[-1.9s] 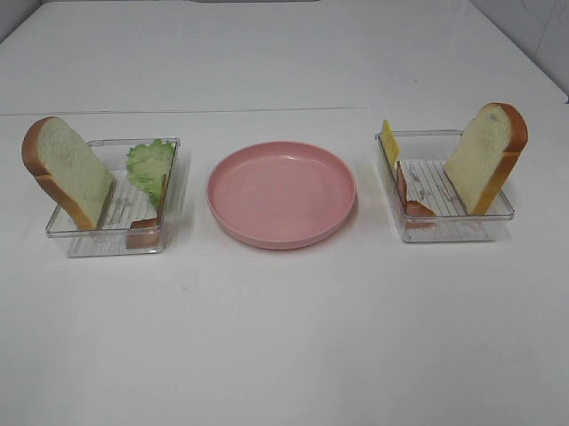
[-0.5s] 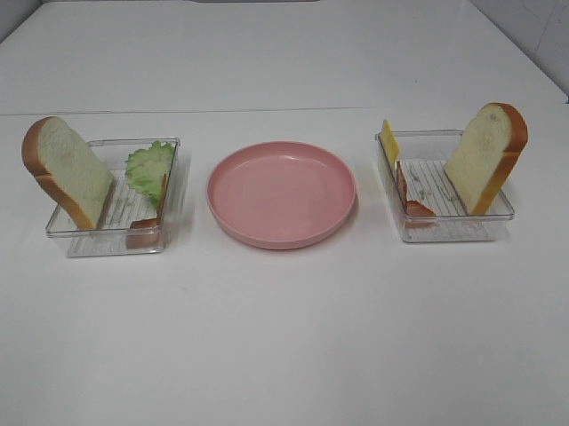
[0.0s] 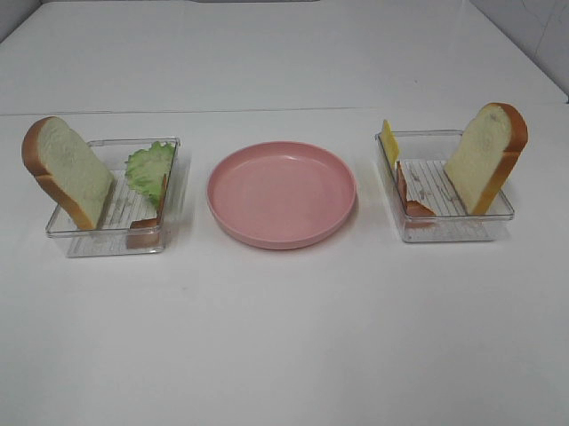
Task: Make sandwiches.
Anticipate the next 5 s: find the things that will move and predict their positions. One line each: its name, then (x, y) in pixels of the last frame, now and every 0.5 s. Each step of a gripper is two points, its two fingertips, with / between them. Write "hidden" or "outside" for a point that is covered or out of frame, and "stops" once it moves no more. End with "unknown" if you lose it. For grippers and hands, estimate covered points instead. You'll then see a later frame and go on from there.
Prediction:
white bread slice: (68, 173) (68, 173) (68, 173) (68, 173) (68, 173) (69, 173) (70, 173) (72, 174) (89, 163) (103, 141) (120, 122)
green lettuce leaf: (150, 171) (150, 171) (150, 171) (150, 171) (150, 171) (150, 171) (150, 171) (150, 171) (152, 170) (155, 167) (160, 165)
left gripper: outside outside outside outside (0, 106)/(14, 100) (2, 134)/(53, 125) (24, 142)/(63, 136) (47, 150)/(73, 147) (65, 139)/(88, 137) (76, 119)/(100, 116) (91, 101)/(115, 97)

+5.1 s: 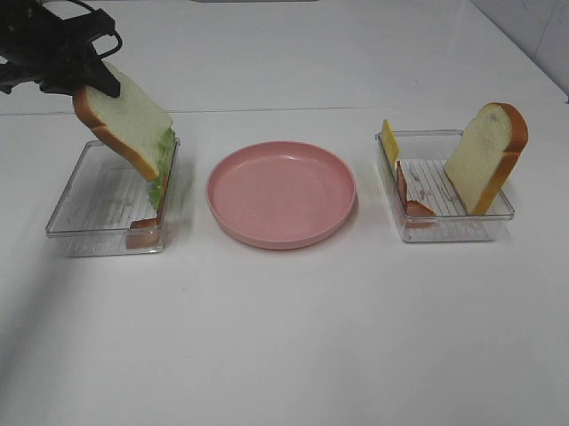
white bread slice: (123, 120) (146, 107) (170, 95) (186, 82) (249, 101) (286, 130) (286, 153) (286, 178) (285, 181) (277, 179) (271, 192)
green lettuce leaf: (161, 165) (156, 167) (152, 170) stops
left gripper: (94, 99)/(118, 95) (116, 89)/(140, 83) (139, 78)/(163, 71) (152, 67)/(176, 58) (216, 89)/(239, 78) (254, 116)/(275, 106) (255, 138)/(277, 128) (256, 161)/(277, 153) (255, 164)/(281, 151) (241, 153)/(283, 138) (213, 122)/(257, 110)

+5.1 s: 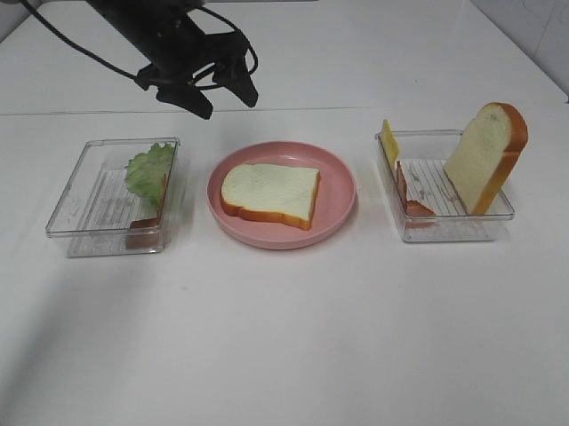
green lettuce leaf: (150, 172) (150, 172) (150, 172) (150, 172) (150, 173) (150, 174) (148, 170) (155, 121) (213, 114) (244, 131) (271, 150)
left gripper: (209, 118)/(253, 106) (136, 92)/(188, 84) (85, 116)/(140, 106) (86, 164)/(139, 154) (116, 170)/(157, 158) (137, 171)/(157, 167) (142, 160)/(153, 159) (155, 108)/(164, 107) (218, 102)/(225, 101) (249, 117)/(256, 116) (275, 135)/(282, 134)

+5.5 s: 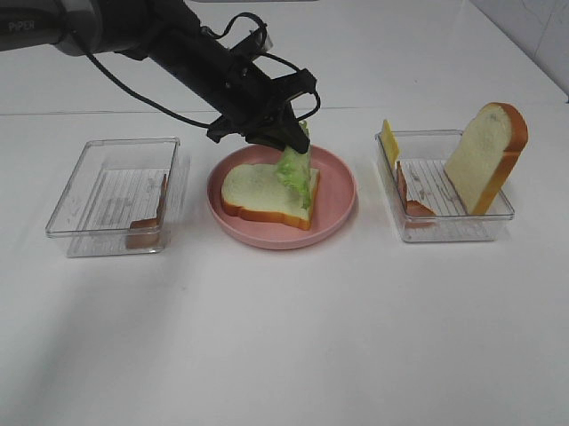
green lettuce leaf: (295, 169) (281, 163) (302, 154) (286, 171) (275, 181) stops
left gripper: (299, 152)/(306, 151) (285, 148)/(292, 147) (302, 139)/(309, 138) (277, 155)/(284, 153) (247, 152)/(261, 150) (212, 121)/(241, 118) (176, 89)/(221, 87) (144, 94)/(199, 92) (115, 140)/(173, 139) (119, 181)/(175, 183) (137, 199)/(180, 201)

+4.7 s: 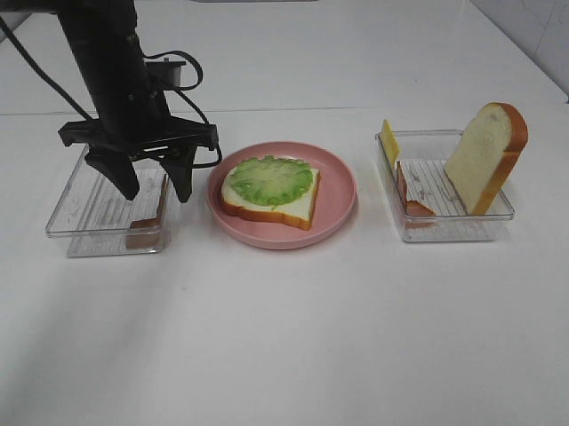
bacon strip: (151, 219) (151, 219) (151, 219) (151, 219) (170, 174) (227, 149) (302, 140) (308, 146) (281, 158) (271, 166) (260, 185)
left gripper: (132, 200)/(184, 202) (142, 199)/(177, 200) (153, 200)/(167, 200) (157, 201)/(164, 201) (172, 151)/(179, 150) (228, 122)/(235, 119) (296, 116)/(303, 111) (284, 131)/(290, 126) (247, 146)/(254, 141) (231, 147)/(246, 141) (202, 131)/(253, 121)

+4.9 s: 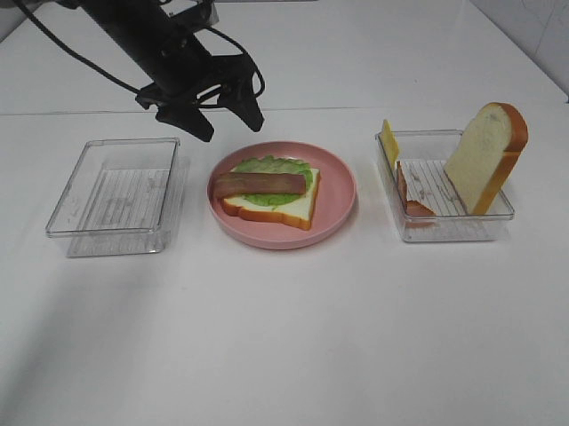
left gripper: (209, 141)/(259, 130) (161, 67)/(216, 63) outside outside outside outside outside outside outside outside outside
right gripper: outside outside outside outside outside outside outside outside (470, 72)/(532, 91) (404, 129)/(459, 133) (387, 152)/(433, 157)

